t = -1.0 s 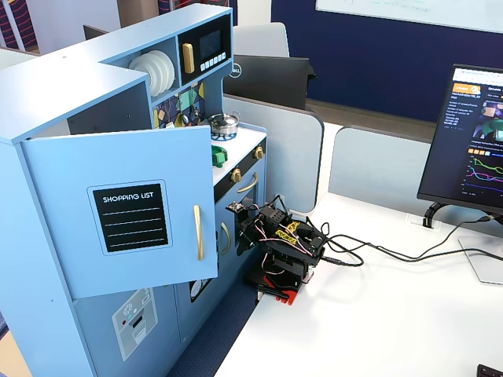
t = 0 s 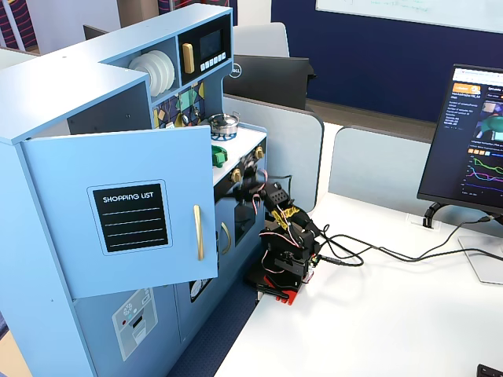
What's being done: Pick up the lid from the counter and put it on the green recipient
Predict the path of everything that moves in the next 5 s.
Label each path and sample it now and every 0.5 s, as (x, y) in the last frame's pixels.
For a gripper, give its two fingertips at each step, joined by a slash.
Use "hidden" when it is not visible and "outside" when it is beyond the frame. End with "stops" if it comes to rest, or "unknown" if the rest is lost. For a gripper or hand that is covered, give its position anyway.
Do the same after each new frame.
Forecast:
green toy pot: (210, 155) (210, 155) (210, 155) (210, 155) (210, 155) (209, 155) (206, 153) (191, 130) hidden hidden hidden
black robot gripper: (218, 200)/(215, 196) (216, 166)/(213, 164) (213, 161)/(206, 163) (211, 156)/(198, 163) (206, 156)/(193, 163) (203, 156)/(193, 162) (200, 155)/(193, 159) (194, 130)/(187, 134) (187, 139)/(181, 143) (184, 148)/(178, 151) (186, 149)/(178, 154)

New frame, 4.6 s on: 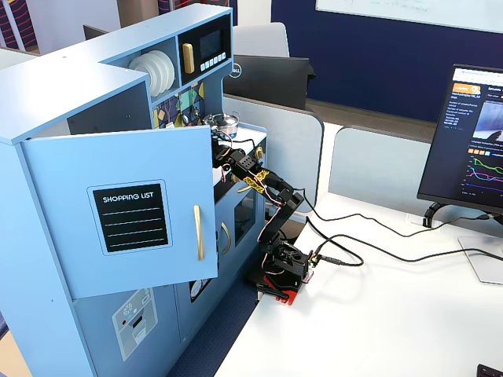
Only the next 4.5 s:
black robot gripper: (183, 149)/(177, 153) (187, 149)/(179, 154) (190, 149)/(181, 155) (194, 149)/(182, 156) (204, 181)/(195, 185) (215, 211)/(209, 212) (228, 235)/(224, 234) (239, 255)/(237, 252) stops

